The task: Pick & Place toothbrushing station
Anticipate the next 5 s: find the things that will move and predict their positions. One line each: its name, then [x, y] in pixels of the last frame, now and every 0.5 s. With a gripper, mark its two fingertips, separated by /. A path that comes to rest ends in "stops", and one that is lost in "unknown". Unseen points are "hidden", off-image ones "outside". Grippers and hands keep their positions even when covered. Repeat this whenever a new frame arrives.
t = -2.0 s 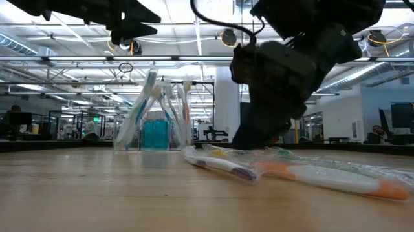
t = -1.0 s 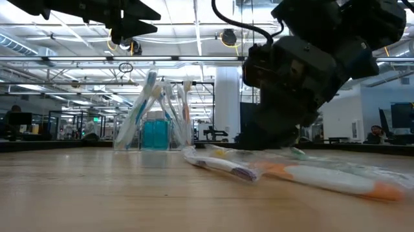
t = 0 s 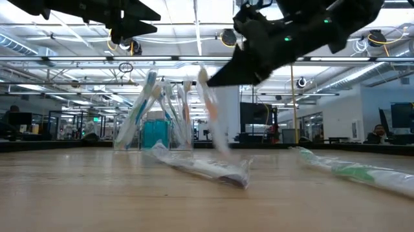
wrapped orange and white toothbrush: [215, 115] [193, 84] [187, 103] [184, 95] [180, 110] [180, 112] stops
robot's left gripper: [157, 28]/[160, 17] [157, 25]/[160, 15] [157, 20]/[161, 11] [157, 20]/[161, 12] [157, 23]/[161, 15] [157, 24]/[161, 14] [157, 32]/[161, 20] [162, 31]/[165, 13] [206, 34]/[218, 13] [158, 125]/[191, 106] [152, 169]/[183, 160]
robot's right gripper: [211, 85]/[211, 85] [205, 54]/[205, 54] [190, 76]/[190, 76] [186, 66]/[186, 66] [186, 85]/[186, 85] [184, 95]/[184, 95] [187, 98]/[189, 95] [222, 85]/[223, 82] [257, 39]/[259, 39] [270, 20]/[273, 19] [269, 23]/[271, 23]

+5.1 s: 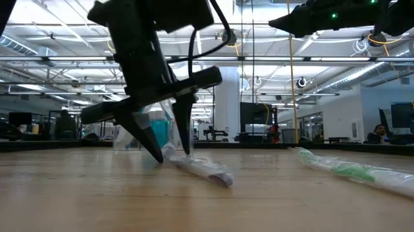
wrapped purple and white toothbrush: [199, 168] [161, 135] [143, 118] [137, 110] [131, 114] [130, 116] [128, 117] [125, 116] [122, 113] stops
wrapped blue and white toothbrush: [138, 109] [138, 109] [138, 109] [138, 109] [138, 109] [138, 110] [138, 110] [138, 110] [139, 92] [141, 99] [155, 140]
robot's left gripper: [154, 168]/[179, 162] [173, 153]/[174, 153] [156, 45]/[156, 45] [146, 53]/[147, 53] [140, 88]/[143, 88] [136, 96]/[139, 97] [136, 99]/[139, 101] [129, 95]/[136, 100] [120, 78]/[131, 81] [123, 81]/[133, 83] [122, 72]/[130, 74]
robot's right gripper: [269, 23]/[272, 22] [269, 23]/[272, 22] [269, 23]/[272, 23] [269, 26]/[271, 25] [268, 37]/[270, 37] [268, 39]/[270, 42] [266, 57]/[268, 61] [260, 60]/[262, 65] [293, 73]/[289, 78] outside/[408, 114] outside

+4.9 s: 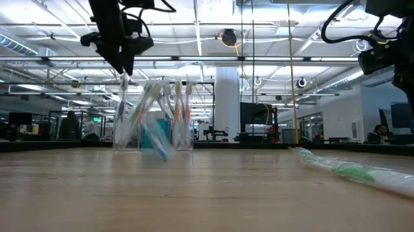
wrapped purple and white toothbrush: [121, 111] [127, 108] [131, 111] [133, 113] [133, 113] [133, 113] [133, 113] [133, 113] [133, 113] [133, 113] [140, 113]
wrapped blue and white toothbrush: [155, 136] [156, 154] [156, 154] [155, 154] [154, 154] [127, 142] [136, 40] [133, 84] [131, 110] [130, 117] [133, 113]
robot's left gripper: [122, 75]/[130, 76] [149, 70]/[157, 66] [138, 106]/[150, 103] [137, 143]/[151, 142] [134, 158]/[148, 158] [146, 140]/[148, 140] [148, 25]/[149, 25] [139, 57]/[139, 57] [139, 93]/[141, 93] [137, 106]/[140, 107] [133, 92]/[147, 93]
robot's right gripper: outside outside [400, 112]/[395, 115] [401, 134]/[391, 136] [406, 140]/[394, 141] [405, 140]/[392, 141] [374, 126]/[363, 129] [351, 105]/[341, 112] [340, 101]/[331, 107] stops

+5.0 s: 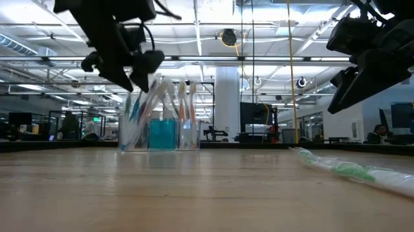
small blue mouthwash bottle: hidden hidden hidden hidden hidden [375, 106] [329, 97] [270, 85] [212, 74] [207, 67] [214, 61]
robot's left gripper: [133, 92]/[147, 93] [134, 80]/[145, 78] [146, 74]/[156, 71] [163, 62]/[172, 60] [162, 66]/[171, 64] [162, 65]/[171, 64] [168, 52]/[176, 51] [165, 22]/[170, 15] [179, 49]/[186, 37] [199, 68]/[208, 55] [199, 66]/[207, 52]
robot's right gripper: [340, 102]/[331, 107] [386, 106]/[373, 117] outside outside outside outside [298, 74]/[294, 73] [231, 81]/[228, 75] [208, 75]/[206, 66] [205, 68]/[203, 58] [206, 68]/[204, 58]

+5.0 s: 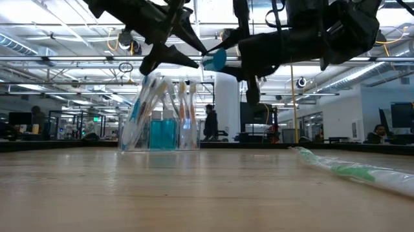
small blue mouthwash bottle: [214, 61] [220, 69] [224, 79] [225, 82] [222, 84] [215, 82] [206, 79] [189, 76] [172, 74] [161, 79] [160, 95]
robot's left gripper: [199, 66]/[207, 52] [200, 64]/[208, 51] [201, 71]/[208, 58] [212, 90]/[222, 71] [219, 88]/[228, 70] [222, 83]/[227, 72] [223, 78]/[226, 71] [216, 61]/[219, 55] [185, 37]/[188, 34] [178, 84]/[184, 84] [171, 93]/[176, 93]
robot's right gripper: [206, 68]/[204, 58] [217, 76]/[215, 68] [223, 83]/[221, 75] [224, 84]/[221, 76] [222, 85]/[219, 77] [221, 80]/[218, 72] [221, 80]/[218, 67] [231, 79]/[228, 67] [236, 78]/[235, 70] [237, 84]/[236, 77] [232, 84]/[231, 76]

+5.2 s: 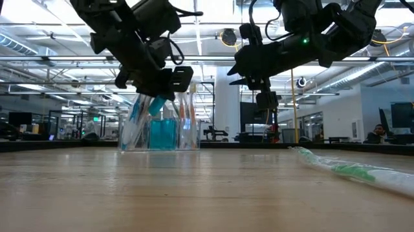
wrapped green and white toothbrush: [358, 172] [358, 172] [358, 172] [358, 172] [358, 172] [358, 172] [356, 171] [353, 170] [340, 162] [287, 125] [233, 88]
small blue mouthwash bottle: [159, 102] [161, 115] [162, 129] stops
robot's left gripper: [168, 97]/[173, 97] [172, 108]/[178, 108] [173, 105]/[184, 105] [177, 91]/[184, 91] [180, 80]/[185, 79] [177, 33]/[178, 31] [178, 35]/[180, 33] [179, 33]/[181, 31] [179, 33]/[180, 32] [178, 35]/[179, 33] [166, 18]/[167, 16]
robot's right gripper: [232, 84]/[230, 76] [232, 84]/[230, 76] [232, 84]/[230, 76] [232, 84]/[231, 76] [226, 85]/[225, 78] [209, 74]/[209, 69] [251, 54]/[250, 64] [310, 118]/[318, 130] [295, 160]/[304, 169] [286, 158]/[286, 158] [233, 69]/[233, 69]

